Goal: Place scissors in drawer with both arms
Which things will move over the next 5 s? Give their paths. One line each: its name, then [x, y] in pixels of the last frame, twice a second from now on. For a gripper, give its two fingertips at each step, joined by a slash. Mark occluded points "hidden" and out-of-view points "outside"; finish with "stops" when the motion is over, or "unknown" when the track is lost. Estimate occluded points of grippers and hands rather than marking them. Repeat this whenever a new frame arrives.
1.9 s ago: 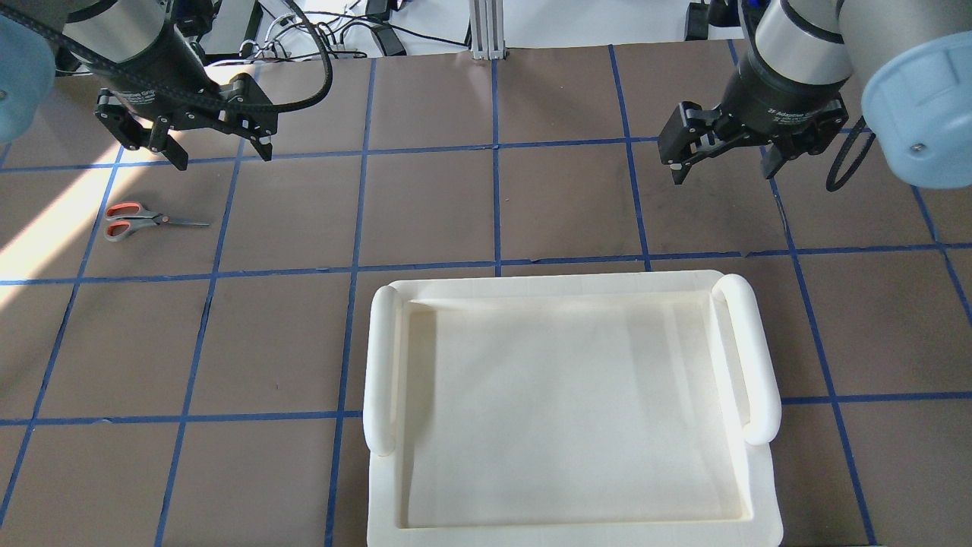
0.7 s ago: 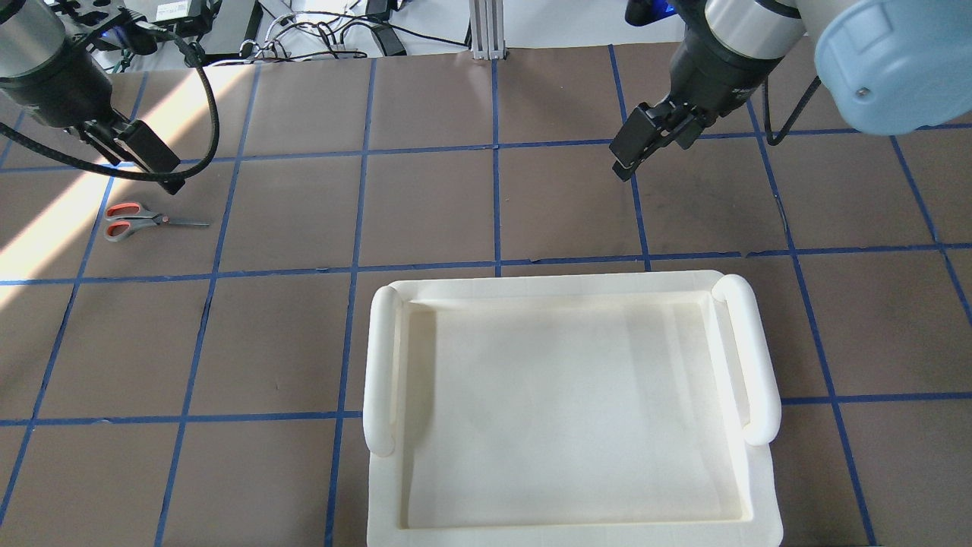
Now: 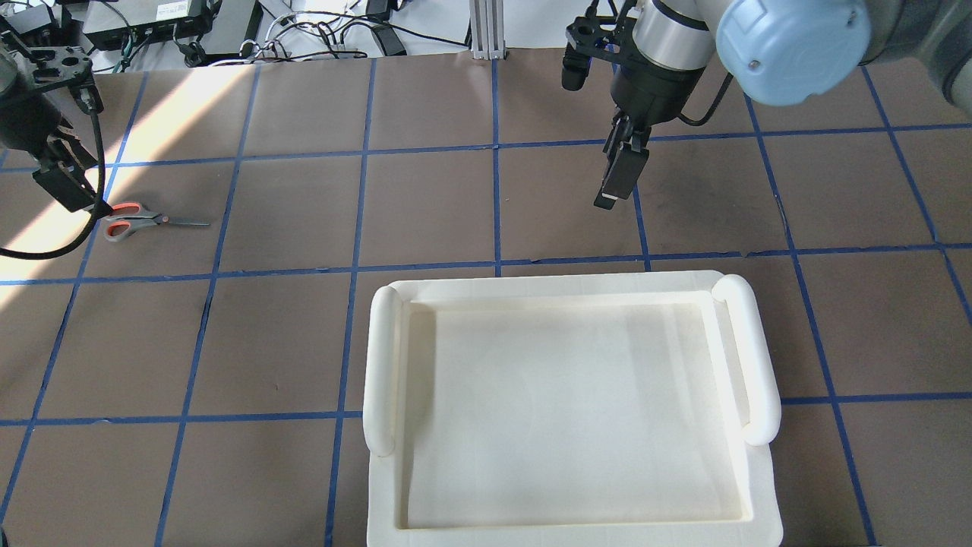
orange-handled scissors: [147, 220] [147, 220] [147, 220] [147, 220] [147, 220] [147, 220] [147, 219] [142, 212] [137, 205] [132, 198] [126, 187]
robot's left gripper: [95, 170]/[108, 214] [91, 174]/[91, 221] [121, 172]/[116, 217] [148, 184]/[139, 228] [156, 193]/[145, 236] [162, 203]/[150, 241] [161, 207]/[151, 237] [155, 213]/[150, 229] [151, 207]/[145, 223] [146, 191]/[140, 207] [139, 179]/[132, 196]
robot's right gripper: [602, 203]/[611, 155] [580, 223]/[575, 179] [557, 245]/[550, 206] [545, 269]/[539, 233] [549, 287]/[541, 252] [548, 291]/[540, 257] [543, 282]/[536, 249] [541, 290]/[534, 259] [545, 299]/[538, 269] [544, 306]/[537, 278] [544, 306]/[538, 282]

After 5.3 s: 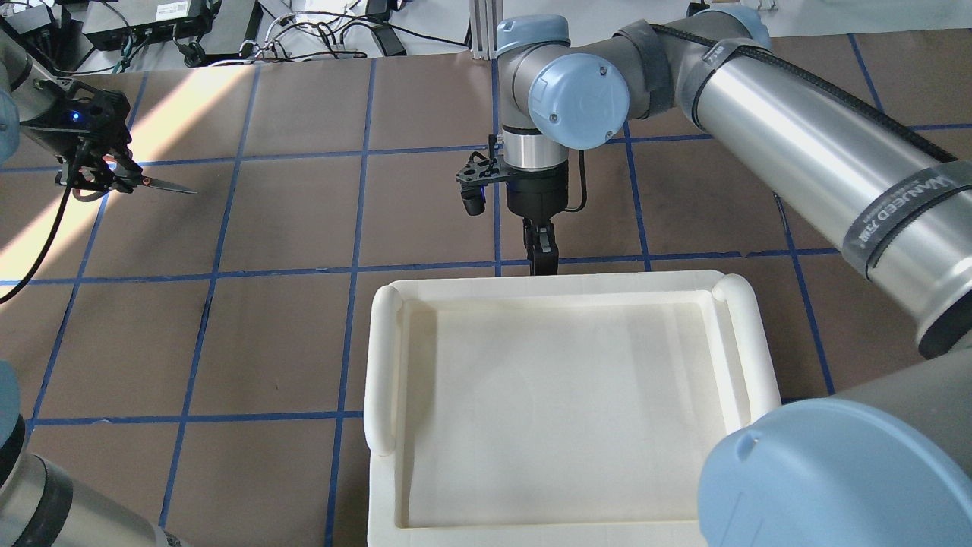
orange-handled scissors: [123, 181] [127, 178] [132, 175] [161, 171] [192, 168] [241, 176] [289, 184] [338, 192] [387, 211] [437, 231] [475, 247]
wooden drawer with white handle: hidden hidden [541, 307] [540, 285] [539, 264] stops
robot's left gripper: [139, 175]/[131, 192] [139, 174]/[131, 191] [149, 169]/[140, 186] [169, 163]/[160, 180] [207, 160]/[197, 178] [234, 162]/[224, 181] [280, 168]/[271, 187] [355, 185]/[348, 205] [428, 212]/[423, 232] [461, 226]/[457, 246] [486, 241]/[482, 261]
robot's right gripper: [544, 299]/[540, 284] [542, 282]/[538, 268] [543, 244]/[540, 230] [539, 216]/[535, 202] [540, 203]/[537, 189] [541, 193]/[535, 164] [583, 151]/[577, 103] [671, 141]/[695, 87] [701, 134]/[770, 103] [705, 131]/[793, 128] [698, 124]/[788, 129]

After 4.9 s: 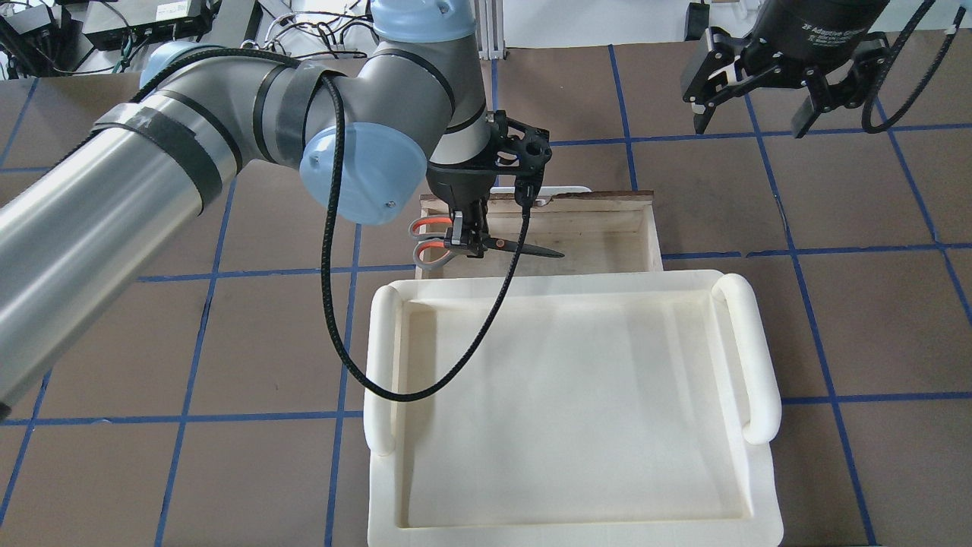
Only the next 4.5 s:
orange-handled scissors: [474, 245] [478, 256] [481, 266] stops
robot's left gripper: [481, 237]/[477, 257] [495, 251]/[490, 270] [501, 261]/[496, 281] [506, 239]/[503, 284] [472, 193]/[491, 245] [402, 154]/[454, 196] [321, 148]/[394, 164] [216, 143]/[294, 140] [199, 152]/[277, 146] [204, 161]/[281, 155]
robot's right gripper: [701, 127]/[791, 131] [678, 125]/[767, 125] [672, 121]/[758, 115] [669, 131]/[753, 124] [666, 143]/[749, 136] stops

